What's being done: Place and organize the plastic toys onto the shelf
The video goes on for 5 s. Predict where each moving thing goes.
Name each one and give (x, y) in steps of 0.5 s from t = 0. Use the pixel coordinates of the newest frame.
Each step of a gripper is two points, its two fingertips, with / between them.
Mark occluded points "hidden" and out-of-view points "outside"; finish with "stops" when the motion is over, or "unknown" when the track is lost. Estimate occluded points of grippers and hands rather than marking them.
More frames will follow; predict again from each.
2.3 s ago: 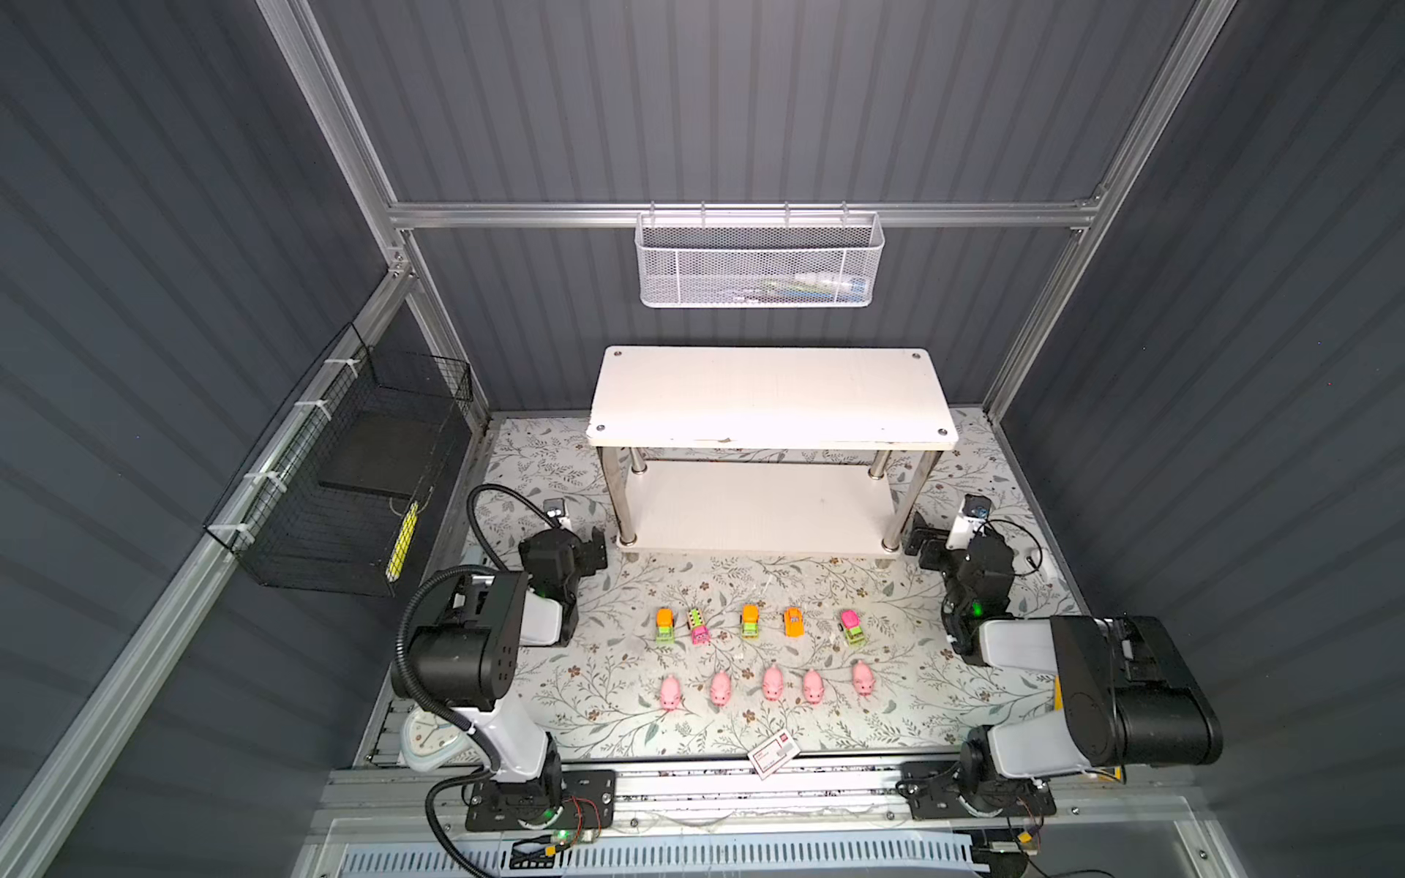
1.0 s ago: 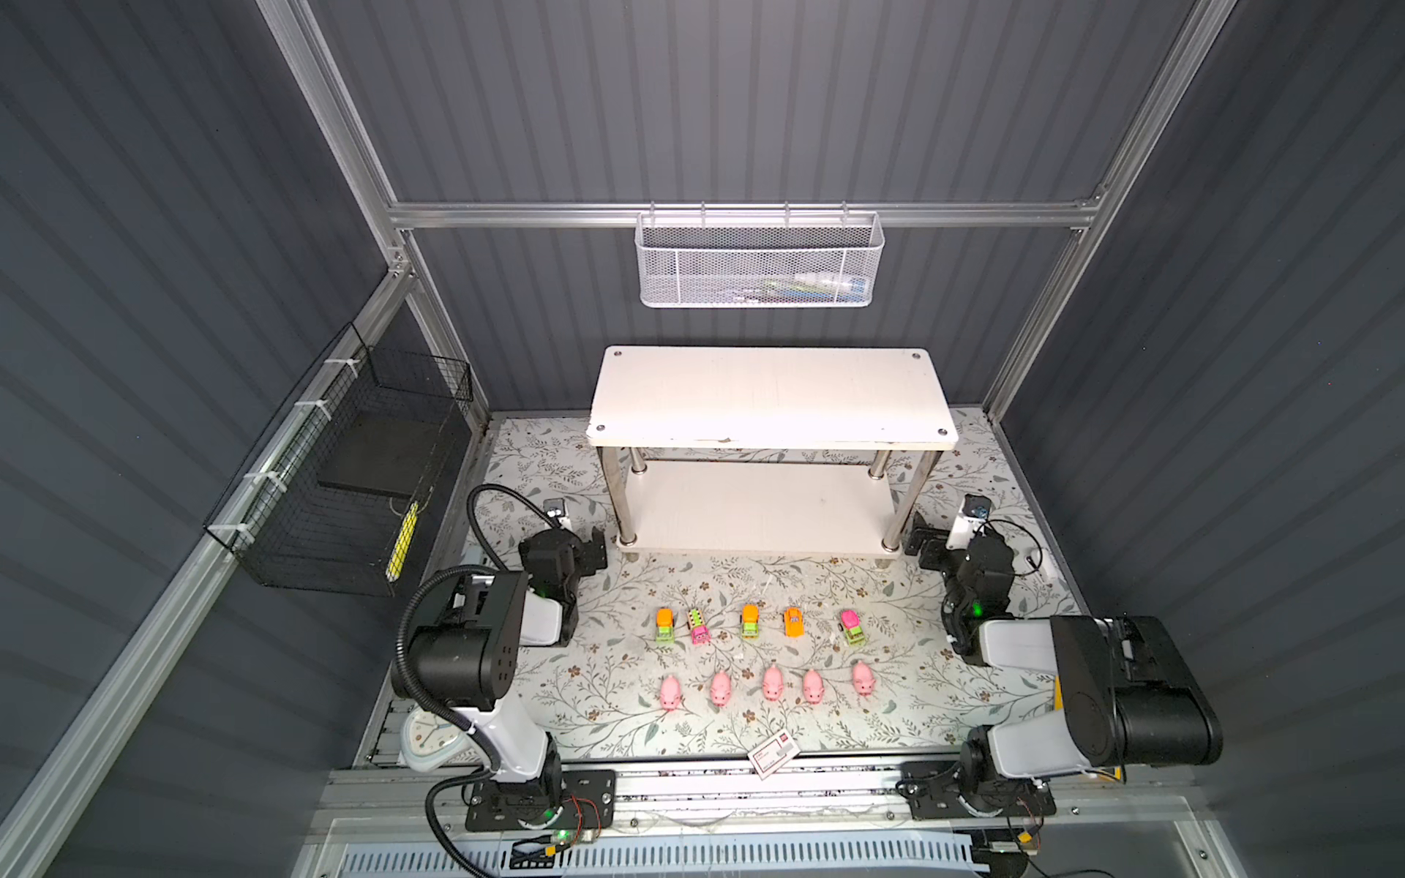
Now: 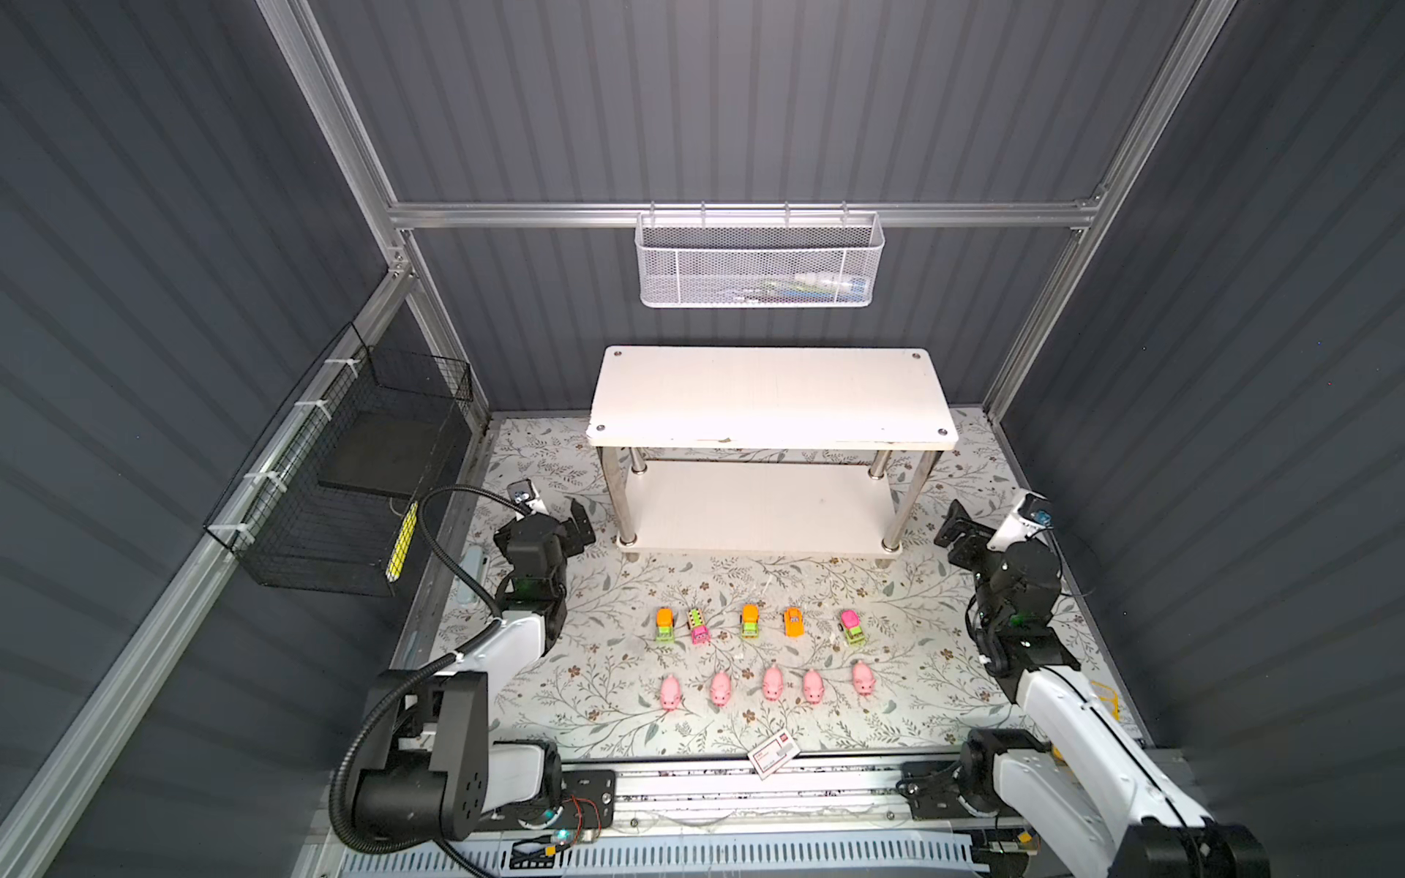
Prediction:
robot's left gripper: (522, 519)/(576, 503) (541, 557)/(596, 538) (541, 575)/(595, 554) (544, 573)/(598, 552) stops
robot's right gripper: (955, 503)/(1011, 523) (925, 557)/(975, 579) (848, 611)/(897, 616) (832, 626)/(872, 624) (835, 633)/(869, 630) (838, 629)/(866, 627) (840, 627)/(859, 625) (841, 627)/(856, 626) (843, 615)/(859, 613) (838, 556)/(854, 555) (846, 531)/(861, 531)

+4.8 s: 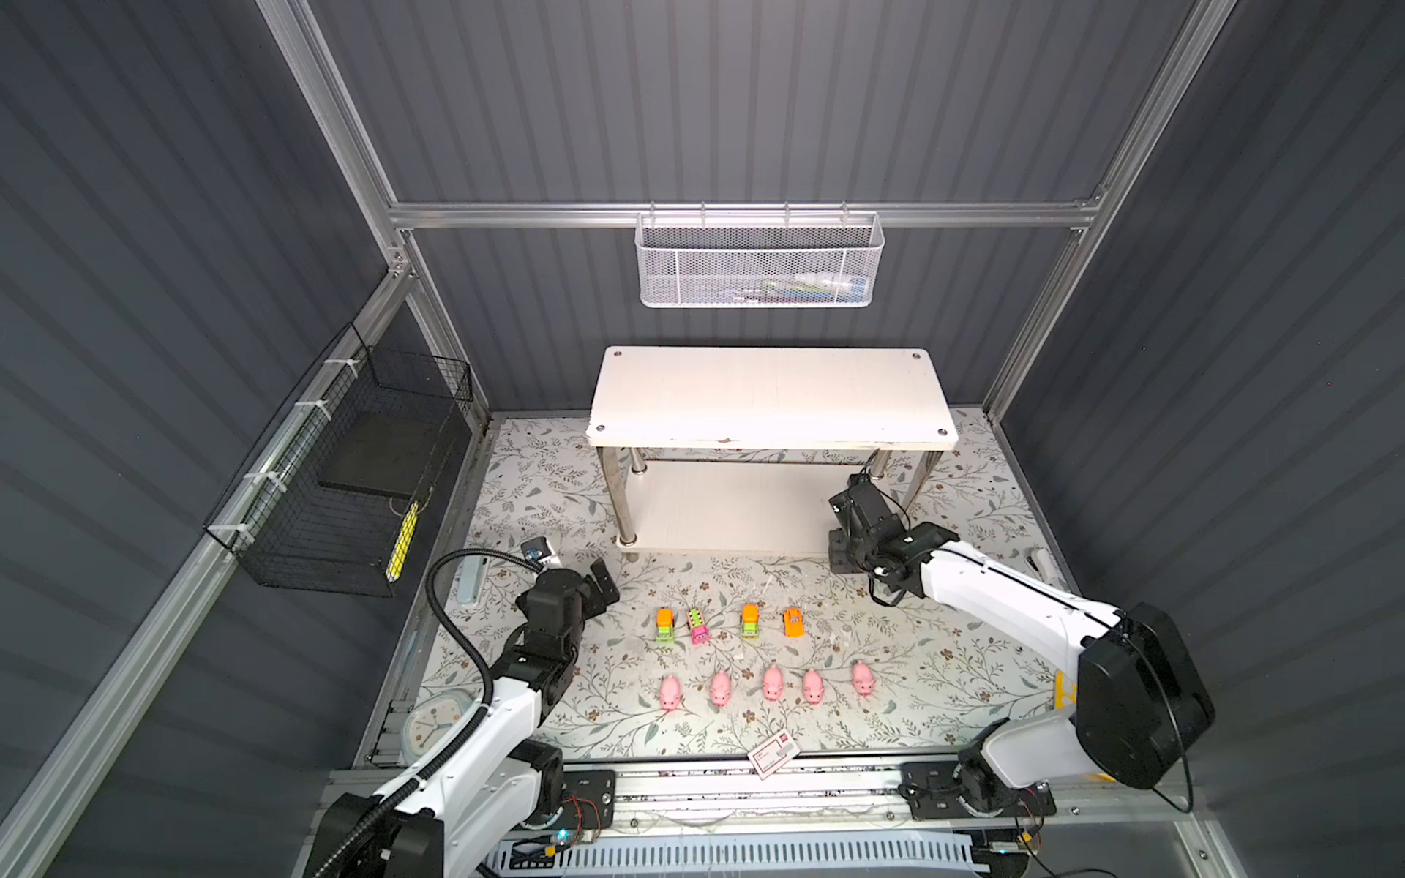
robot's right gripper: (841, 545)/(856, 544) (846, 521)/(861, 522) (839, 514)/(854, 515) (836, 513)/(857, 514) (833, 513)/(861, 514) (827, 537)/(859, 536) (799, 566)/(834, 562) (781, 602)/(815, 596) (777, 619)/(809, 613) stops

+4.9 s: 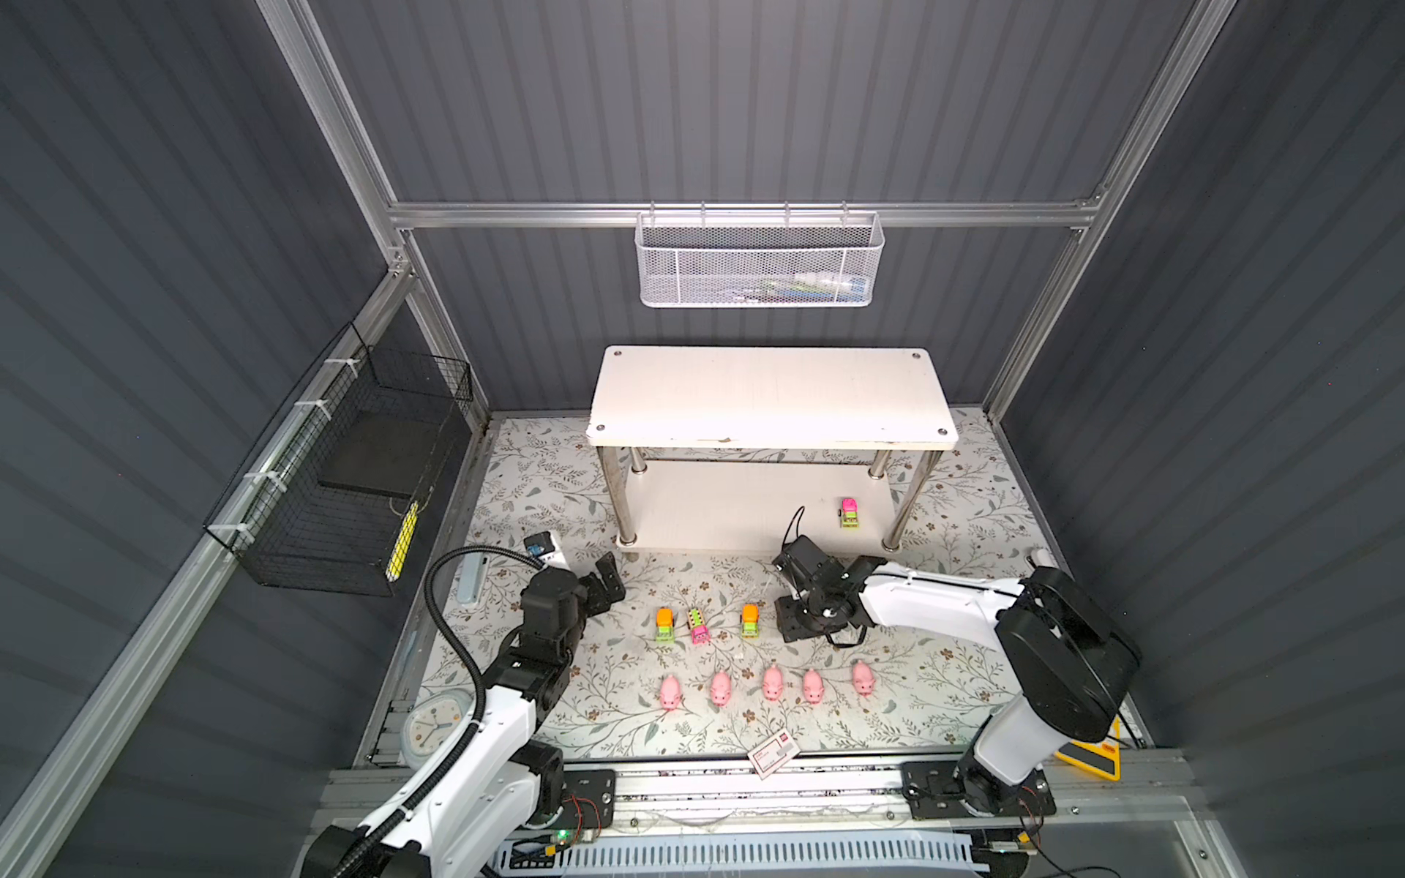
robot's left gripper: (560, 573)/(612, 556) (558, 576)/(610, 558) (558, 576)/(610, 559) (559, 578)/(611, 561) (558, 576)/(610, 559) (558, 576)/(610, 559) (558, 578)/(610, 561) (558, 579)/(610, 562) (559, 580)/(611, 562) (566, 579)/(618, 564) (614, 576)/(668, 572)
robot's right gripper: (778, 627)/(804, 621) (784, 627)/(800, 623) (790, 619)/(804, 616) (794, 555)/(810, 554) (810, 526)/(825, 527) (801, 511)/(817, 512) (800, 515)/(816, 516) (796, 517)/(817, 518) (793, 509)/(820, 510) (782, 549)/(812, 545) (758, 590)/(789, 584)

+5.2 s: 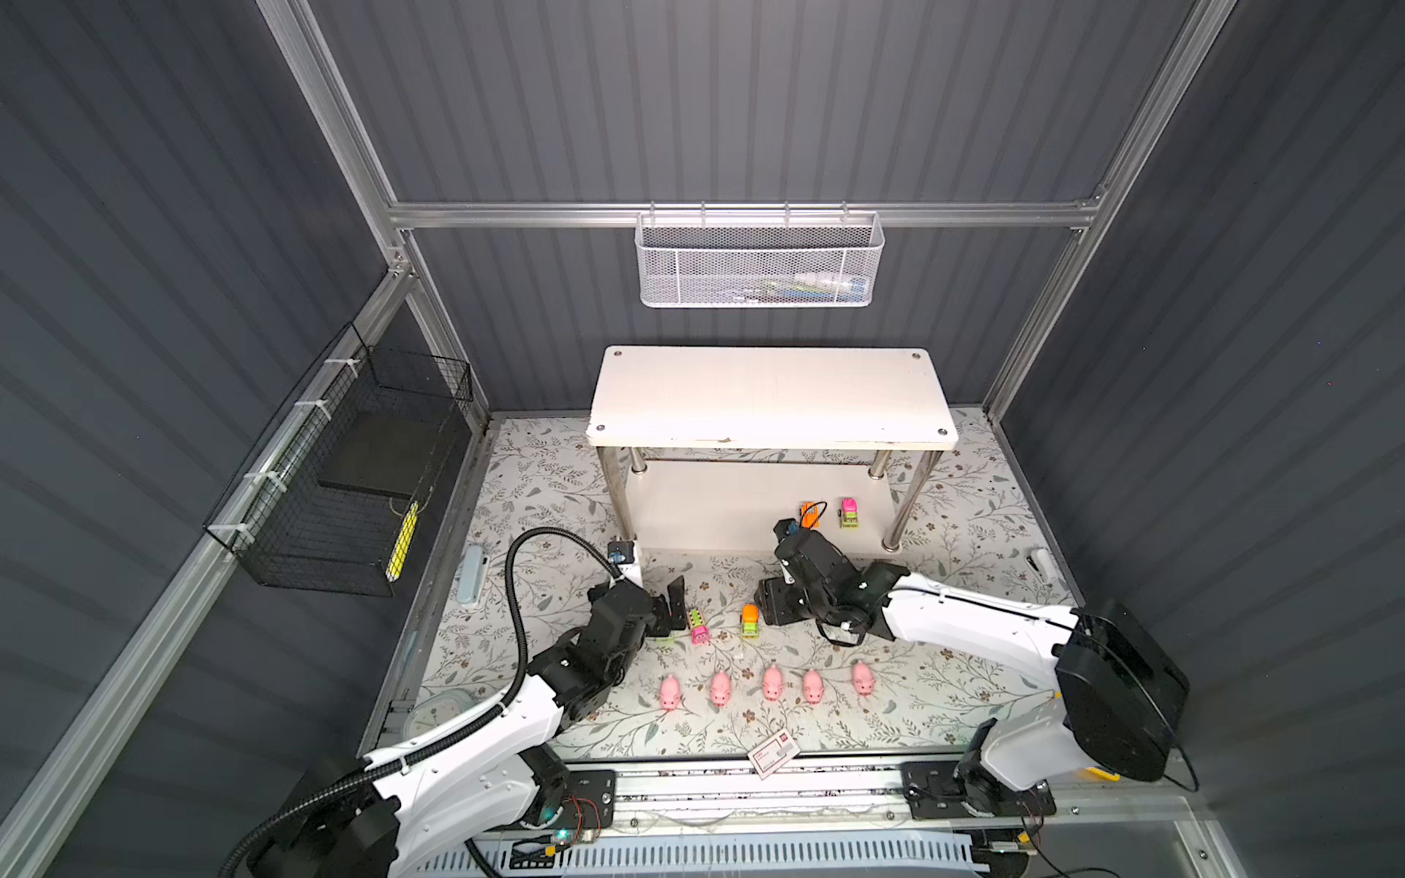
robot's right gripper: (755, 599)/(786, 592) (738, 611)/(769, 603) (737, 620)/(765, 610) (736, 623)/(760, 614) (736, 624)/(755, 616) (740, 621)/(755, 615) (751, 592)/(767, 587) (760, 543)/(776, 540) (764, 507)/(781, 506) stops

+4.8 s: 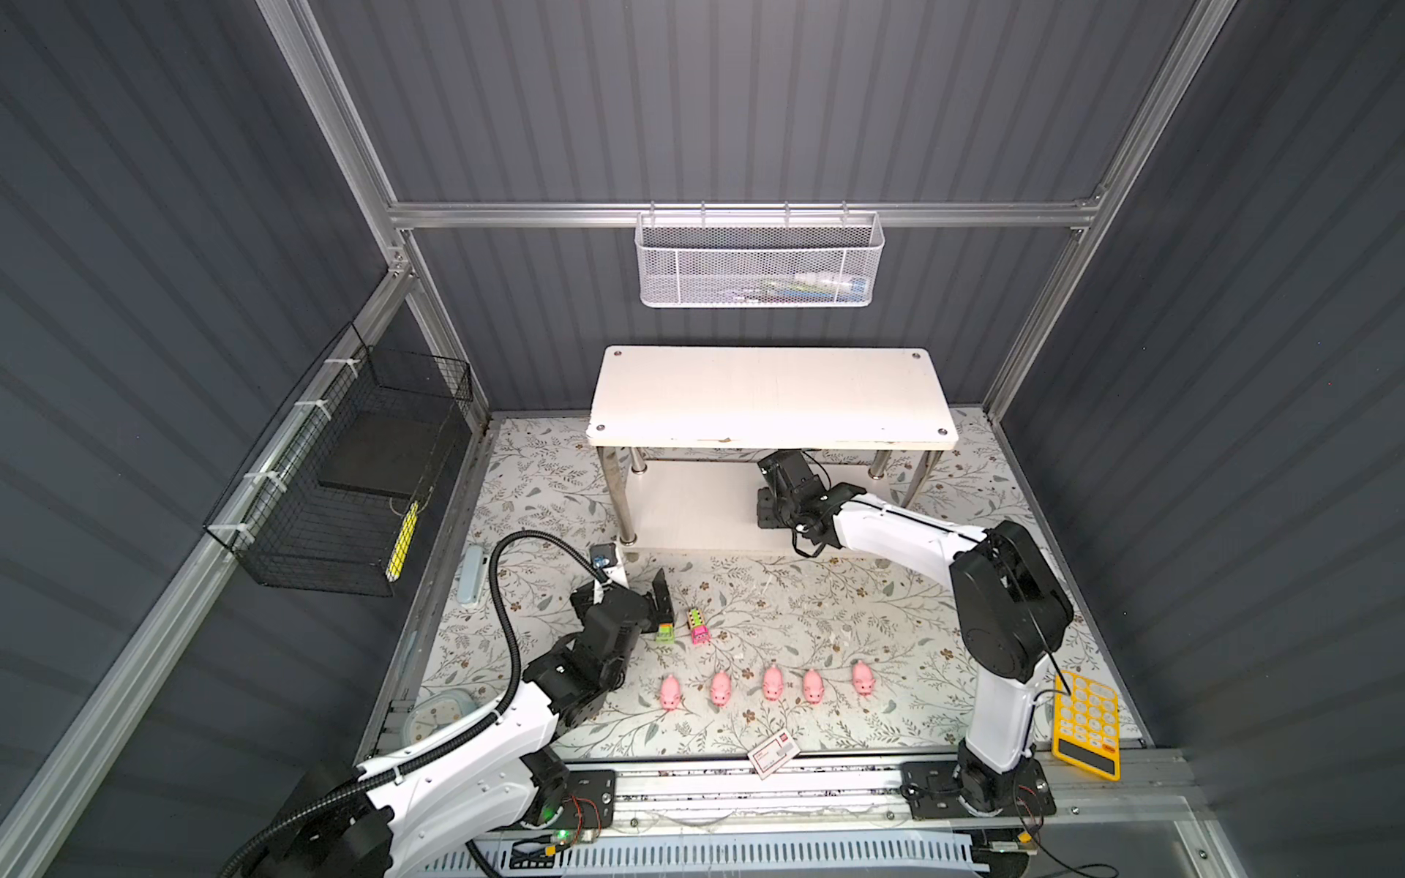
robot's left gripper: (605, 579)/(662, 573) (605, 579)/(662, 573) (606, 581)/(662, 575) (616, 593)/(671, 589) (631, 610)/(677, 606) (643, 615)/(683, 612) (650, 614)/(683, 612) (652, 617)/(679, 616) (657, 618)/(673, 618) (663, 593)/(680, 592) (658, 601)/(675, 601)
robot's right gripper: (764, 503)/(782, 503) (759, 497)/(787, 497) (767, 501)/(796, 501) (790, 538)/(820, 535) (816, 549)/(848, 548) (821, 555)/(854, 553) (827, 555)/(861, 554) (823, 560)/(856, 559) stops

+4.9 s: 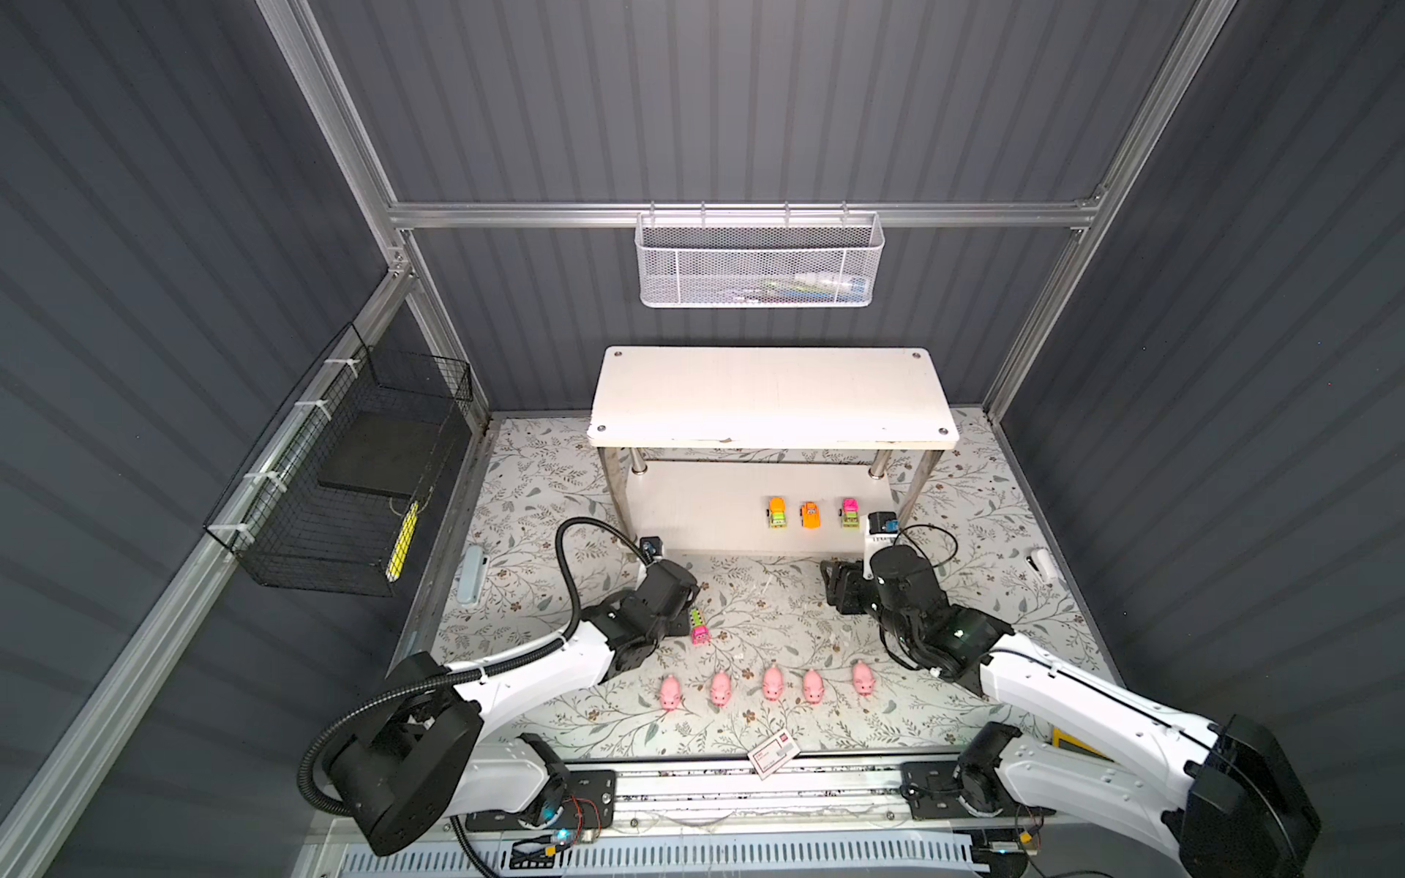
orange and green toy truck: hidden hidden hidden hidden hidden hidden hidden hidden (684, 645) (712, 627) (752, 607)
robot's left gripper: (660, 600)/(677, 599) (642, 618)/(660, 618) (643, 633)/(661, 633) (626, 638)/(649, 635) (612, 665)/(650, 650) (618, 667)/(647, 654) (627, 653)/(650, 645) (666, 648)/(689, 642) (683, 656)/(702, 644) (712, 621)/(726, 606) (759, 608)/(772, 591)

